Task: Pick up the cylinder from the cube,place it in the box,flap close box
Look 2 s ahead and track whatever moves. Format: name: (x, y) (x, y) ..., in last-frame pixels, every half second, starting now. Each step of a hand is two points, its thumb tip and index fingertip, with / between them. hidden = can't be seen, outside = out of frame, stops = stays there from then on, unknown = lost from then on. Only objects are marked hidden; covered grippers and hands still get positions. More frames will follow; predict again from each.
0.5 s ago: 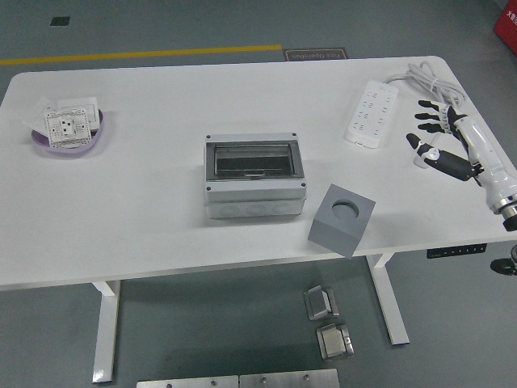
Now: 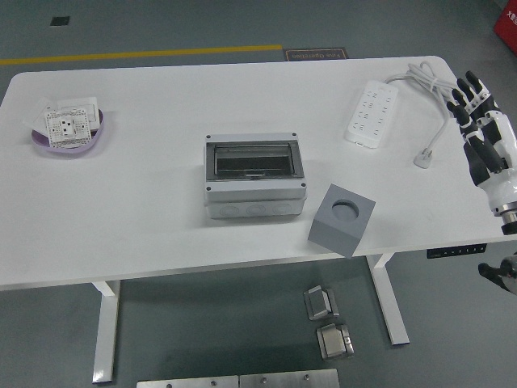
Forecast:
five-fingered robot hand: (450, 105)/(469, 73) (515, 103)/(456, 71) (515, 95)/(474, 52) (515, 97)/(484, 49) (515, 110)/(492, 60)

